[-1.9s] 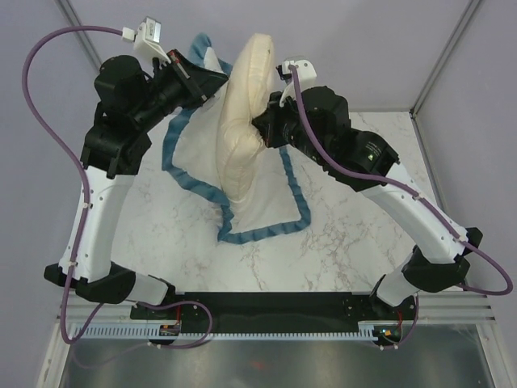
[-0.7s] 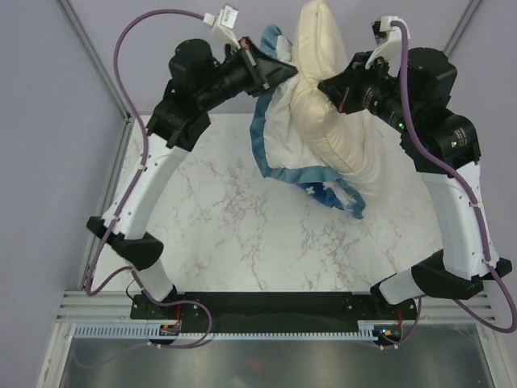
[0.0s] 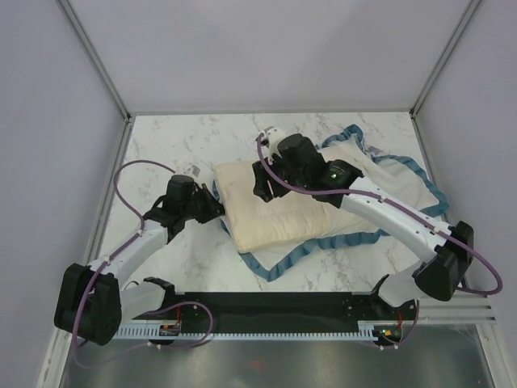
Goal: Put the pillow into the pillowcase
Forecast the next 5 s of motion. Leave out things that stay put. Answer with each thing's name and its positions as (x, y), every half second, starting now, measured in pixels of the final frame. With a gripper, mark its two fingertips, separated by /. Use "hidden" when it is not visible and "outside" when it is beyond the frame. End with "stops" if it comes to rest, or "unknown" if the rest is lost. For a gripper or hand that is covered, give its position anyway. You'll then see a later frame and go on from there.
cream pillow: (301, 202) (298, 199) (294, 198) (291, 198) (280, 185) (265, 154) (271, 101) (292, 88) (293, 84) (366, 73) (363, 83)
blue-trimmed patterned pillowcase: (335, 202) (333, 201) (328, 201) (323, 202) (304, 196) (267, 174) (231, 133) (252, 123) (265, 114) (313, 100) (335, 103)
robot's left gripper: (226, 209)/(226, 209) (223, 203)/(223, 203) (215, 200)/(215, 200) (214, 202)/(214, 202) (211, 196)/(211, 196) (201, 126)/(201, 126) (163, 49)/(163, 49) (172, 64)/(172, 64) (114, 26)/(114, 26) (217, 50)/(217, 50) (141, 41)/(141, 41)
robot's right gripper: (255, 191)/(270, 182) (301, 169)/(316, 165) (309, 177)/(322, 173) (301, 179)/(315, 174) (314, 176)/(314, 176) (282, 122)/(282, 122) (290, 85)/(290, 85) (358, 19)/(358, 19) (310, 71)/(310, 71) outside (331, 64)/(331, 64)

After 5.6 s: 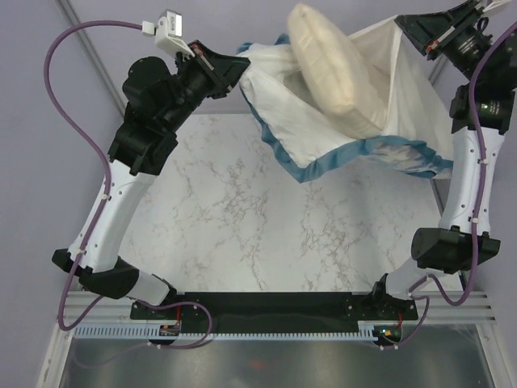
cream pillow: (354, 93) (354, 92) (364, 86) (324, 147) (295, 200) (289, 198) (285, 196) (254, 174) (211, 160) (213, 175) (246, 192)
blue-trimmed patterned pillowcase: (349, 109) (350, 110) (344, 106) (324, 161) (302, 210) (292, 209) (284, 207) (241, 187) (203, 166) (215, 175) (244, 194)
robot's left gripper: (243, 57)/(243, 57) (203, 43)/(203, 43) (246, 36)/(246, 36) (224, 145)/(224, 145) (209, 165)/(209, 165) (198, 151)/(198, 151) (197, 144)/(197, 144) (183, 100)/(183, 100) (204, 5)/(204, 5) (334, 134)/(357, 140) (305, 131)/(331, 137)
robot's right gripper: (398, 18)/(398, 18) (364, 52)/(364, 52) (426, 7)/(426, 7) (314, 122)/(321, 126) (249, 147)/(266, 137) (219, 172)/(235, 155) (217, 167)/(230, 153) (228, 140)/(244, 129) (230, 122)/(245, 115) (346, 161)/(365, 173) (370, 142)/(390, 157)

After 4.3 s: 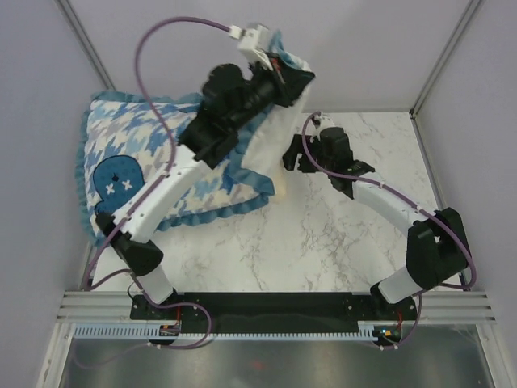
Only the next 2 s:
cream pillow: (184, 160) (243, 190) (250, 193) stops
blue-trimmed patterned pillowcase: (190, 158) (241, 193) (248, 196) stops
robot's left gripper: (313, 73)/(313, 73) (333, 135)/(356, 141) (252, 149)/(279, 152) (165, 184)/(192, 180) (155, 207)/(183, 204)
robot's right gripper: (280, 159)/(298, 159) (381, 144)/(402, 162) (348, 150)/(368, 161) (353, 160)/(377, 166) (358, 176)/(383, 182)

